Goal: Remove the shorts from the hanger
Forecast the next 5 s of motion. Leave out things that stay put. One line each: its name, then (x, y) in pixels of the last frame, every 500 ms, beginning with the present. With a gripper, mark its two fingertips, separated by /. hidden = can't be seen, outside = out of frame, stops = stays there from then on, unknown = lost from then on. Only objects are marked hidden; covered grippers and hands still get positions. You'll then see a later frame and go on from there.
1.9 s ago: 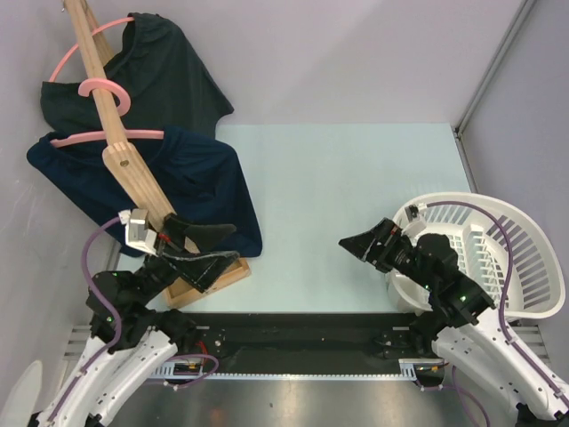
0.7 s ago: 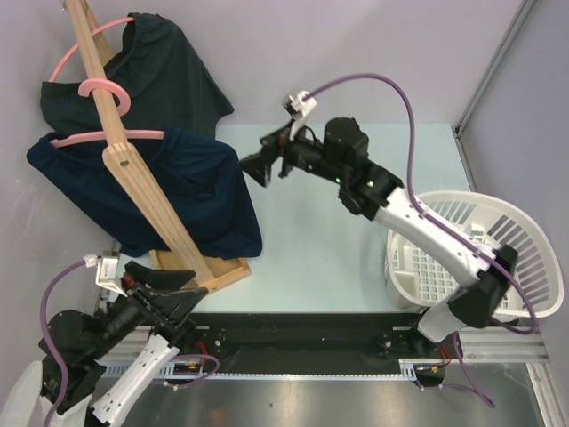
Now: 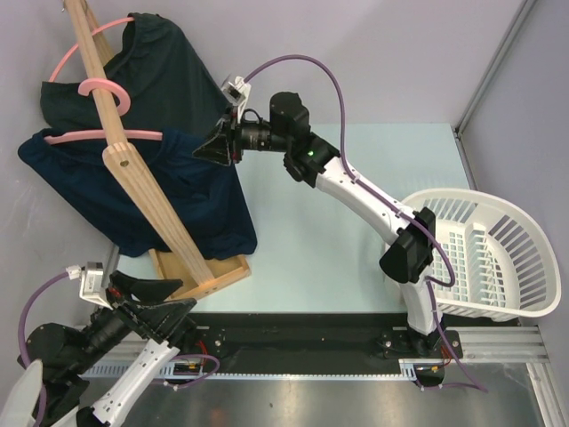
navy blue shorts: (149, 191) (152, 191) (189, 182) (241, 184) (289, 216) (303, 233) (303, 234) (304, 234) (306, 237) stops
pink plastic hanger: (121, 140) (122, 136) (173, 121) (235, 120) (277, 165) (290, 191) (292, 189) (293, 185) (293, 189) (292, 194) (291, 196)
robot's left gripper: (182, 280)/(195, 296) (182, 280)/(195, 296) (184, 280)/(194, 297) (206, 277)/(207, 303) (241, 248)/(237, 271) (247, 217)/(239, 247) (222, 127)/(213, 178) (315, 127)/(347, 145) (282, 156)/(315, 164) (282, 166)/(304, 168) (297, 174)/(299, 174)
robot's right gripper: (194, 153)/(196, 148) (193, 146)/(194, 145) (212, 119)/(212, 119) (295, 134)/(296, 134) (331, 179)/(332, 179) (340, 211)/(341, 211) (340, 208)/(341, 208) (343, 206)/(344, 205) (346, 209)/(347, 209) (345, 218)/(346, 217) (343, 220)/(344, 219)

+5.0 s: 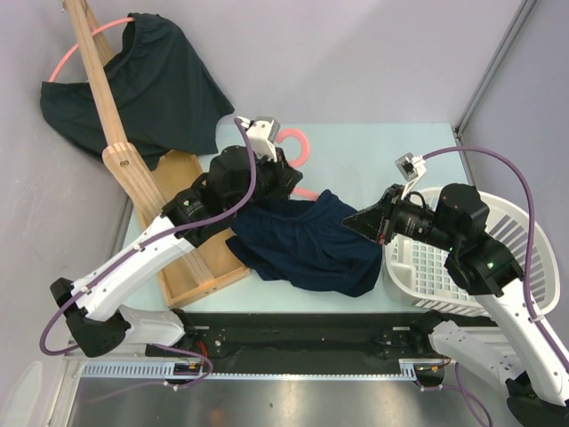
navy blue shorts: (308, 241) (302, 236) (283, 219) (278, 221) (276, 228) (278, 229) (280, 230) (286, 234) (287, 247) (296, 244) (304, 246)
pink plastic hanger: (291, 196) (283, 187) (270, 171) (267, 177) (266, 187) (269, 189) (273, 189) (292, 181) (323, 180) (313, 192) (299, 202)
robot's left gripper: (297, 174)/(299, 174) (283, 161)/(286, 162) (267, 144)/(271, 144) (269, 152)/(273, 153) (266, 163)/(270, 164) (263, 169)/(267, 169) (268, 166)/(272, 167) (274, 154)/(277, 154) (301, 149)/(304, 148) (292, 158)/(293, 157) (278, 160)/(280, 160)
robot's right gripper: (343, 219)/(344, 219) (347, 205)/(370, 207) (353, 187)/(383, 194) (304, 184)/(329, 186) (297, 182)/(317, 185) (316, 183)/(316, 183) (376, 193)/(376, 193) (372, 211)/(372, 211) (347, 214)/(347, 214) (371, 204)/(371, 204) (338, 198)/(338, 198)

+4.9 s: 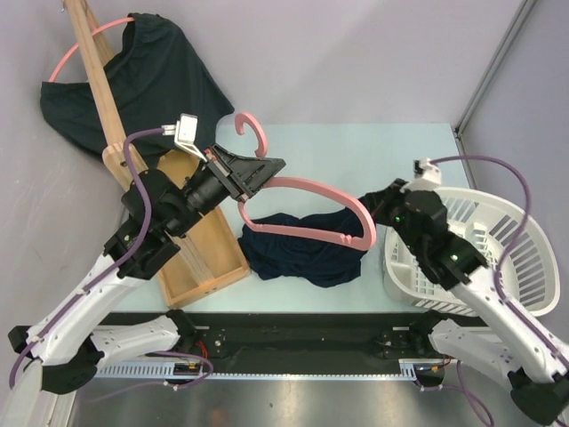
navy blue shorts: (304, 246) (302, 248) (300, 250) (297, 250) (294, 248) (306, 236) (347, 185) (415, 187) (455, 237) (466, 267) (468, 266)
pink plastic hanger: (300, 201) (294, 203) (288, 206) (286, 210) (284, 213) (284, 215) (284, 215) (289, 216) (294, 218) stops
robot's left gripper: (280, 160)/(282, 160) (263, 157)/(265, 157) (266, 160)/(267, 161) (266, 164)/(267, 164) (263, 167)/(265, 167) (263, 168)/(265, 169) (263, 169)/(265, 169) (268, 170)/(270, 171) (280, 172)/(281, 173) (279, 175)/(280, 175) (280, 177)/(281, 178)
robot's right gripper: (366, 195)/(366, 195) (274, 221)/(290, 222) (300, 240)/(328, 233) (283, 269)/(307, 249) (273, 269)/(294, 248) (290, 232)/(290, 232) (342, 149)/(343, 149) (475, 141)/(477, 142) (466, 201)/(467, 201) (482, 209)/(513, 239) (417, 193)/(454, 204)

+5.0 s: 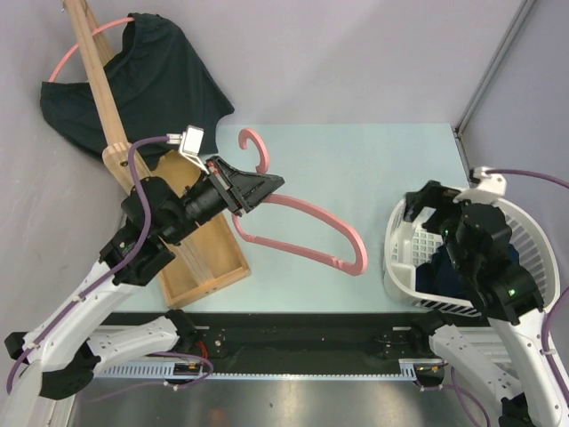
pink plastic hanger: (294, 220) (289, 216) (286, 216) (293, 210) (311, 197) (234, 169) (195, 177) (162, 184) (157, 185) (156, 189) (153, 192)
robot's left gripper: (279, 177)/(281, 177) (281, 182)/(284, 182) (276, 183)/(279, 183) (275, 184)/(279, 185) (273, 207)/(285, 220) (202, 252)/(203, 284) (187, 266)/(197, 291) (173, 267)/(184, 291) (169, 264)/(178, 289) (156, 250)/(165, 274) (143, 239)/(147, 269)
robot's right gripper: (409, 193)/(444, 201) (356, 200)/(373, 194) (353, 222)/(359, 215) (347, 235)/(347, 235) (372, 226)/(372, 226) (320, 193)/(320, 193) (282, 186)/(282, 186) (260, 194)/(260, 193) (255, 190)/(255, 190) (252, 191)/(252, 191) (253, 206)/(250, 181)

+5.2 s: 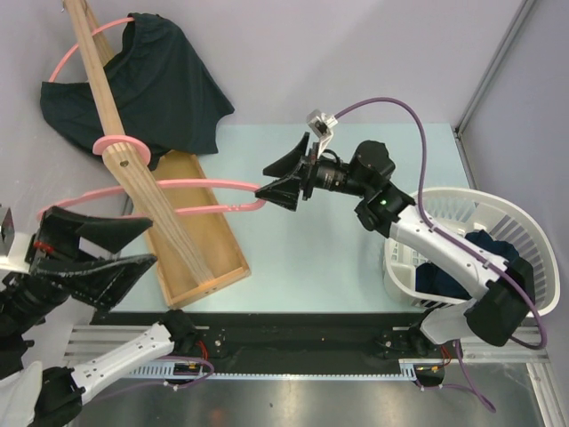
robot's left gripper: (152, 218)/(156, 250) (170, 170)/(177, 202) (155, 148)/(168, 178) (101, 170)/(118, 192) (98, 187)/(118, 200) (72, 180)/(97, 184) (59, 128)/(95, 121) (34, 127)/(69, 115) (21, 141)/(63, 124) (19, 163)/(56, 140) (27, 136)/(47, 112)
robot's right gripper: (255, 192)/(263, 171) (273, 188)/(291, 173) (286, 175)/(309, 169) (266, 185)/(290, 184) (233, 226)/(245, 225) (232, 233)/(245, 232) (236, 240)/(250, 238) (242, 247)/(256, 244) (241, 248)/(255, 245) (245, 252)/(259, 249) (248, 259)/(261, 256)

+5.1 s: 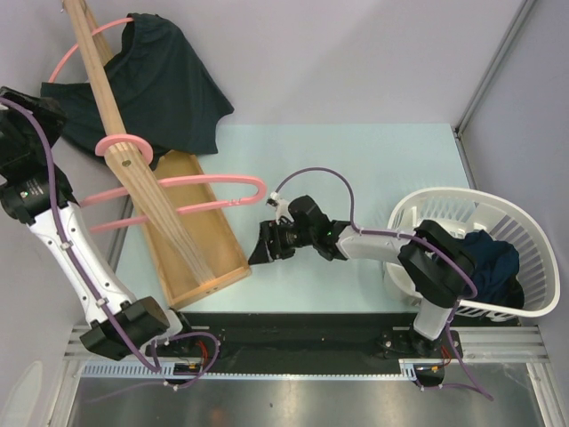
pink plastic hanger: (156, 190) (159, 188) (159, 190) (162, 188) (163, 188) (160, 189) (175, 183) (210, 172) (222, 174) (220, 180) (220, 182)
wooden clothes rack: (158, 176) (158, 176) (158, 176) (158, 176) (158, 176) (158, 176) (163, 175) (174, 170) (180, 167) stops
dark green shorts: (140, 96) (140, 96) (140, 96) (140, 96) (140, 96) (140, 96) (139, 99) (135, 105) (135, 108) (138, 105) (141, 101)
robot's left gripper: (36, 122)/(50, 101) (38, 107)/(48, 86) (59, 137)/(76, 119) (69, 149)/(86, 132) (71, 151)/(87, 133) (64, 151)/(79, 128) (62, 142)/(73, 116) (74, 133)/(82, 111) (74, 124)/(99, 102) (42, 119)/(78, 103) (46, 126)/(75, 112)
robot's right gripper: (249, 261)/(262, 258) (254, 252)/(268, 249) (252, 250)/(266, 246) (239, 260)/(252, 257) (227, 263)/(227, 263) (229, 248)/(229, 248) (236, 243)/(236, 243) (263, 232)/(263, 232) stops

